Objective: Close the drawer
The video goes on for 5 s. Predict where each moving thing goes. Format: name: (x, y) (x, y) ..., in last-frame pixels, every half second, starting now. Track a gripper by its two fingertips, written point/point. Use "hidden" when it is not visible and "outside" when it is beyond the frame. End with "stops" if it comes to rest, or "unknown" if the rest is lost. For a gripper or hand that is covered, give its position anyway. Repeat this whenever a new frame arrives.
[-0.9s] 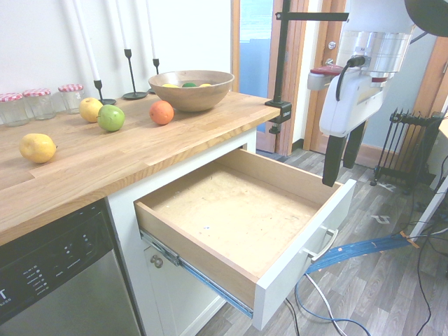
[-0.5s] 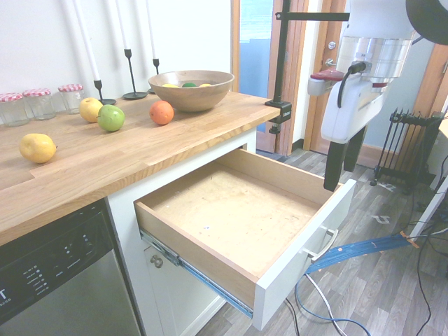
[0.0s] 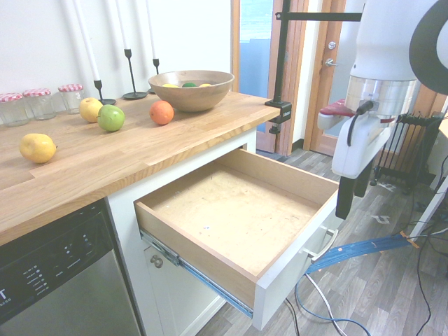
wooden drawer with white front: (244, 224) (244, 224) (244, 224) (244, 224) (244, 224) (244, 224) (244, 224) (244, 224) (232, 218) (216, 210) (204, 204)
robot gripper with black fingers: (341, 217)/(359, 195) (342, 237)/(360, 215) (343, 257)/(360, 235) (344, 277)/(361, 255) (344, 275)/(358, 257) (345, 273)/(355, 260) (341, 267)/(348, 260) (333, 260)/(337, 257) (314, 251)/(317, 250) (286, 234)/(290, 232) (264, 223)/(268, 222)

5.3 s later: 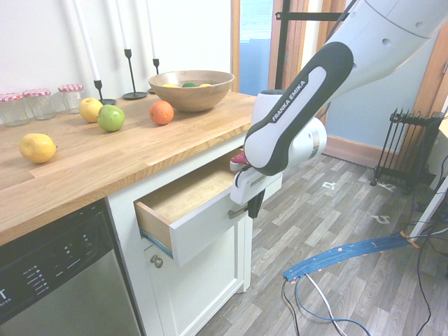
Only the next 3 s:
wooden drawer with white front: (197, 200) (189, 196) (183, 193) (180, 191) stops
robot gripper with black fingers: (251, 217)/(255, 216) (236, 213)/(240, 211) (226, 207)/(230, 206) (221, 208)/(225, 206) (224, 216)/(227, 215) (246, 213)/(249, 212) (289, 218)/(293, 216)

